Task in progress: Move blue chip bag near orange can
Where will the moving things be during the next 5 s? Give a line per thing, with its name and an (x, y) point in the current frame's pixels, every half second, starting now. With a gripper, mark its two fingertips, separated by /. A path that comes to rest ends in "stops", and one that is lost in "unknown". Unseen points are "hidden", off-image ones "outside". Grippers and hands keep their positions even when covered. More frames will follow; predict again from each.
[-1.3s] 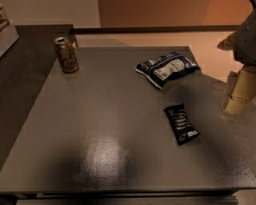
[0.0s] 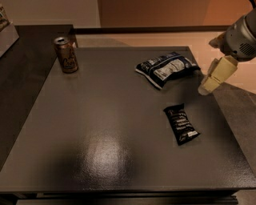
blue chip bag: (167, 69) (167, 69) (167, 69) (167, 69) (167, 68) (167, 67) (163, 66) (158, 66) (143, 65) (124, 63) (108, 62)
robot gripper: (202, 92)/(210, 43) (193, 85)/(205, 42) (183, 81)/(199, 44) (174, 80)/(190, 48) (170, 79)/(184, 51) (169, 77)/(179, 54) (168, 74)/(175, 55) (166, 70)/(170, 55) (153, 66)/(156, 53) (134, 64)/(137, 51) (118, 62)/(121, 49)

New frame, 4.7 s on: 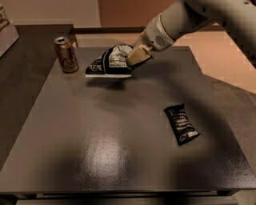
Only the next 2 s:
blue chip bag: (118, 62) (104, 62) (92, 62) (88, 66) (92, 72)
robot gripper: (128, 63)/(130, 50) (113, 61)/(116, 49) (101, 62)/(104, 49) (96, 66)/(100, 51) (96, 77)/(102, 54)

